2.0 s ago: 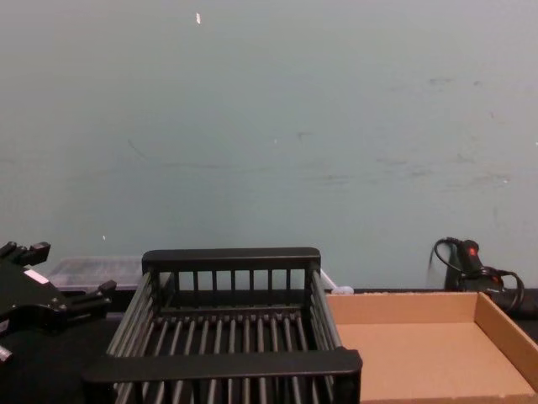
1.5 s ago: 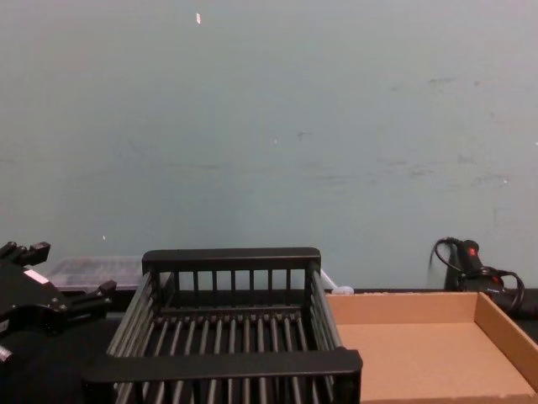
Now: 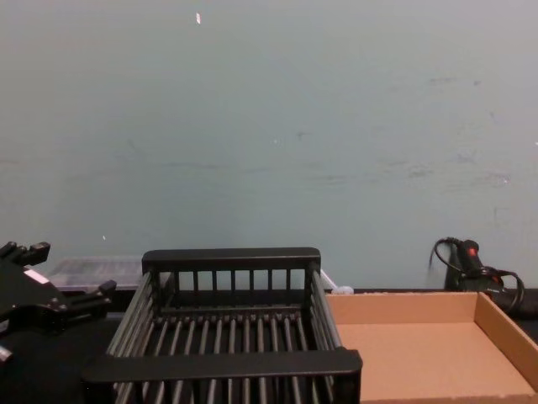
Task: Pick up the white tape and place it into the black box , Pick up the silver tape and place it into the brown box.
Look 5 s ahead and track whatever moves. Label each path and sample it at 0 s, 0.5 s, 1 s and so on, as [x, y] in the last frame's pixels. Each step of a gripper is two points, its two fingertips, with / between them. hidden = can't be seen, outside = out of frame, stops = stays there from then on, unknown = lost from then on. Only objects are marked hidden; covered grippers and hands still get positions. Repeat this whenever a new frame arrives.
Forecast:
silver tape roll: hidden hidden hidden [506, 336] [494, 352] [482, 368] stops
right gripper: outside outside outside [508, 317]/[520, 308] [488, 317]/[516, 300] [467, 318]/[512, 293] [461, 345]/[507, 311] [458, 379]/[501, 336] [461, 400]/[500, 366] [468, 401]/[503, 389] outside

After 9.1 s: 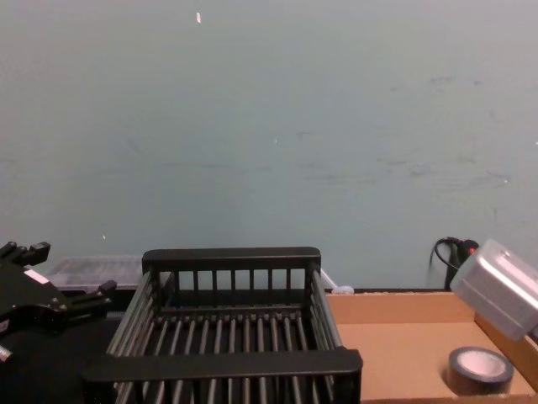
white tape roll: hidden hidden hidden hidden hidden hidden [467, 382] [446, 335] [381, 297] [324, 276] [303, 275]
right gripper: outside outside outside outside outside outside [476, 353]/[485, 343] [454, 306]/[463, 298] [393, 270]/[401, 263] [337, 250]/[346, 242] [317, 248]/[325, 240]

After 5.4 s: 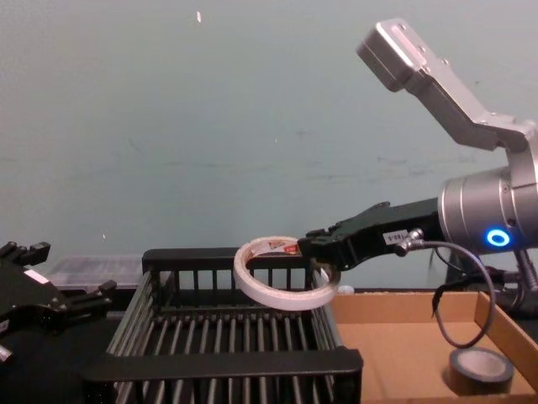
white tape roll: [287, 274] [277, 377] stops
right gripper: [300, 247]/[308, 238] [291, 253]/[314, 235] [282, 261]/[324, 229] [316, 248]/[366, 213] [385, 264]/[441, 225] [448, 299]/[510, 256] [456, 304]/[519, 263] [464, 310]/[529, 269] stops

